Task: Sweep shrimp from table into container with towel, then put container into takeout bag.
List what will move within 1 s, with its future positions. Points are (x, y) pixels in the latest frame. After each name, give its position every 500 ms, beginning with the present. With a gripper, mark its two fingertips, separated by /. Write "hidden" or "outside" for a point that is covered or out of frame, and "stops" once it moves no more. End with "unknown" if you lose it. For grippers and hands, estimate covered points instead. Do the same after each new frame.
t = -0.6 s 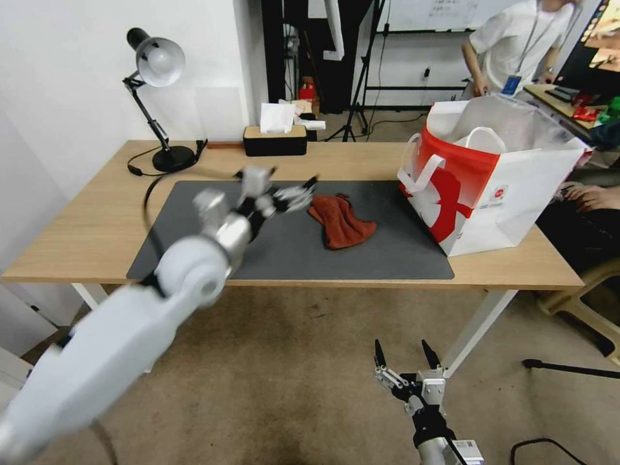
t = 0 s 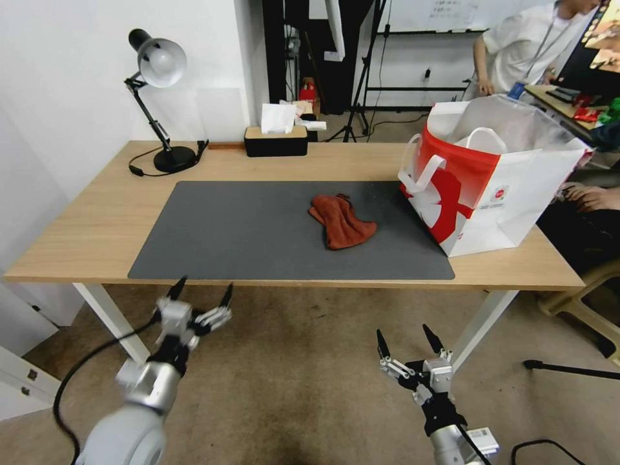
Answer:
robot's left gripper: (183, 284)/(227, 290) (180, 311)/(223, 314) (182, 310)/(225, 314)
robot's right gripper: (425, 326)/(380, 332) (432, 315)/(389, 322) (432, 314)/(388, 322)

